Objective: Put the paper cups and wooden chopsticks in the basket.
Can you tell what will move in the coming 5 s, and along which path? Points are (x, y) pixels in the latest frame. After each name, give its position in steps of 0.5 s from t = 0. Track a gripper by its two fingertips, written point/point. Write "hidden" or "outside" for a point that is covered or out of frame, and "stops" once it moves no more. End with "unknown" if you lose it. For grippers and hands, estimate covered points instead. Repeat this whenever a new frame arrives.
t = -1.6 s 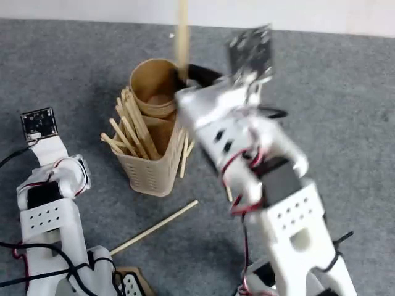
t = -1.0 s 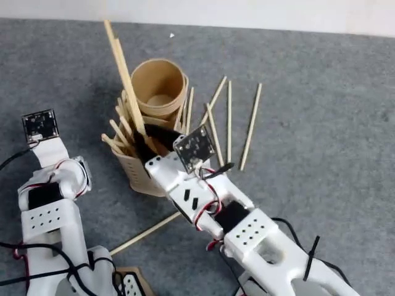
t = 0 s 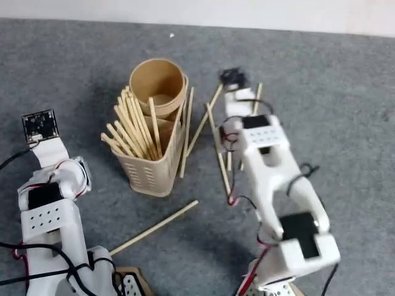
wooden chopstick: (157, 139) (157, 139) (154, 139) (149, 137) stops
wooden chopstick: (219, 152) (218, 153) (217, 153) (221, 152) (230, 149) (204, 67) (153, 88) (122, 117) (134, 153) stops
wooden chopstick: (230, 125) (230, 125) (230, 125) (230, 126) (231, 127) (207, 37) (147, 57) (109, 90) (129, 141) stops
right gripper: (221, 126)/(239, 123) (213, 133)/(233, 128) (208, 138)/(229, 131) (213, 136)/(231, 131) (227, 128)/(235, 127) (197, 84)/(208, 83) (151, 106)/(162, 102) (123, 131)/(134, 125) (144, 97)/(162, 85) (178, 122)/(197, 114) (202, 140)/(221, 135)

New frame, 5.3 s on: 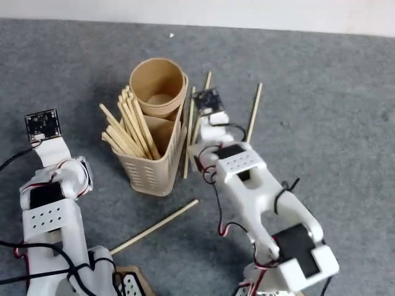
beige plastic basket: (152, 138) (149, 137) (145, 136) (143, 122) stops
stack of brown paper cups: (157, 89) (152, 88) (146, 87) (143, 72) (146, 73) stops
wooden chopstick: (138, 142) (134, 141) (128, 139) (133, 125) stops
wooden chopstick: (149, 137) (144, 136) (138, 134) (144, 119) stops
wooden chopstick: (134, 153) (129, 152) (122, 150) (130, 136) stops
wooden chopstick: (129, 141) (124, 140) (117, 138) (128, 126) stops
wooden chopstick: (201, 115) (201, 115) (201, 115) (201, 115) (201, 115) (201, 115) (202, 115) (203, 115) (200, 67) (158, 38) (130, 67)
wooden chopstick: (189, 133) (189, 133) (189, 133) (188, 132) (187, 132) (190, 132) (196, 132) (202, 131) (201, 83) (161, 50) (129, 79)
left gripper: (72, 166)/(78, 165) (72, 166)/(78, 165) (78, 159)/(84, 158) (123, 157)/(130, 158) (103, 155)/(109, 156) (92, 154)/(98, 155) (86, 154)/(92, 155) (80, 154)/(86, 155) (70, 155)/(76, 156) (53, 158)/(59, 158) (46, 160)/(52, 160)
right gripper: (197, 139)/(217, 134) (185, 147)/(206, 141) (178, 146)/(201, 139) (177, 147)/(200, 142) (179, 147)/(201, 142) (184, 142)/(203, 138) (191, 135)/(205, 132) (199, 127)/(208, 126) (199, 92)/(208, 91) (163, 77)/(173, 74) (129, 92)/(145, 82)

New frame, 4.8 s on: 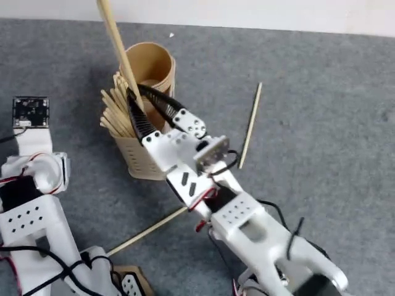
wooden chopstick: (120, 52) (145, 89) (158, 111) (160, 117) stops
wooden chopstick: (124, 63) (136, 103) (140, 119) stops
wooden chopstick: (251, 126) (251, 126) (251, 126) (251, 126) (250, 125) (250, 124) (251, 124) (252, 125) (265, 51) (170, 54) (125, 67)
right gripper: (128, 90)/(138, 85) (129, 95)/(155, 77) (210, 86)/(238, 78) (254, 102)/(277, 106) (247, 123)/(265, 126) (246, 131)/(259, 134) (245, 138)/(255, 140) (245, 144)/(251, 146) (251, 87)/(259, 88) (170, 101)/(177, 97) (134, 111)/(140, 107)

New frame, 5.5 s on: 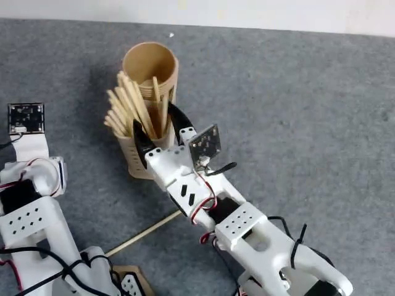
left gripper: (44, 165)/(51, 164) (40, 160)/(47, 160) (58, 165)/(63, 167) (98, 185)/(103, 188) (139, 205)/(142, 210) (156, 206)/(161, 218) (158, 201)/(166, 214) (164, 201)/(172, 216) (171, 203)/(178, 219) (177, 203)/(184, 218) (175, 203)/(183, 216)
right gripper: (135, 120)/(169, 102) (182, 111)/(189, 109) (271, 174)/(278, 173) (276, 185)/(283, 185) (282, 196)/(288, 197) stops

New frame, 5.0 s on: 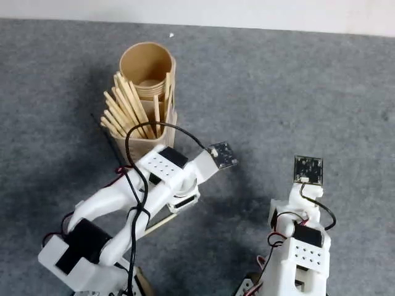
wooden chopstick: (158, 131) (157, 129) hidden hidden hidden hidden (144, 127) stops
wooden chopstick: (152, 229) (151, 227) hidden hidden hidden hidden (134, 72) (138, 72) (146, 75) (146, 112) (146, 112)
left gripper: (175, 203)/(183, 216) (177, 208)/(180, 213) (185, 155)/(187, 159) (192, 102)/(195, 106) (178, 62)/(182, 66) (146, 29)/(152, 31) (128, 7)/(135, 7) (139, 5)/(146, 5) (143, 9)/(158, 11) (120, 7)/(136, 10) (30, 111)/(37, 111)

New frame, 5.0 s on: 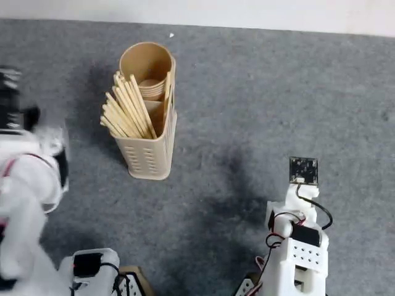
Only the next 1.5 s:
left gripper: (30, 111)/(37, 111) (54, 149)/(61, 149) (79, 187)/(85, 187) (94, 210)/(100, 210)
right gripper: (280, 200)/(286, 201) (282, 205)/(288, 206) (284, 210)/(290, 211) (285, 213)/(291, 214)

